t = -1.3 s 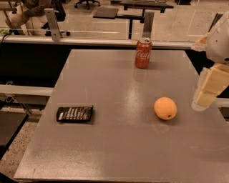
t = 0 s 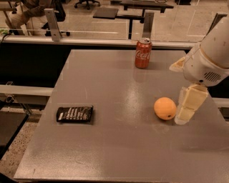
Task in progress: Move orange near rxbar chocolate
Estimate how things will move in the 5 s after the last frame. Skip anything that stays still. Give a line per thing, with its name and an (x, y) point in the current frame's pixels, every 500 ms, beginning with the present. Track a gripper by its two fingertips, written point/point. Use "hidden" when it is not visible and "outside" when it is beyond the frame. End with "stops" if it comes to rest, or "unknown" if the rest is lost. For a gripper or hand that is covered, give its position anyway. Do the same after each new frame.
orange: (165, 108) (165, 108) (165, 108) (165, 108) (165, 109) (159, 108) (139, 105) (118, 108) (106, 110) (103, 110) (103, 111)
robot gripper: (180, 122)/(171, 68) (177, 127)/(167, 75) (174, 132)/(163, 81) (170, 133)/(159, 89) (165, 126)/(158, 95) (157, 120)/(152, 98) (136, 117)/(131, 95) (115, 120)/(111, 99) (103, 121)/(99, 100) (100, 122)/(96, 101) (106, 127)/(98, 92)

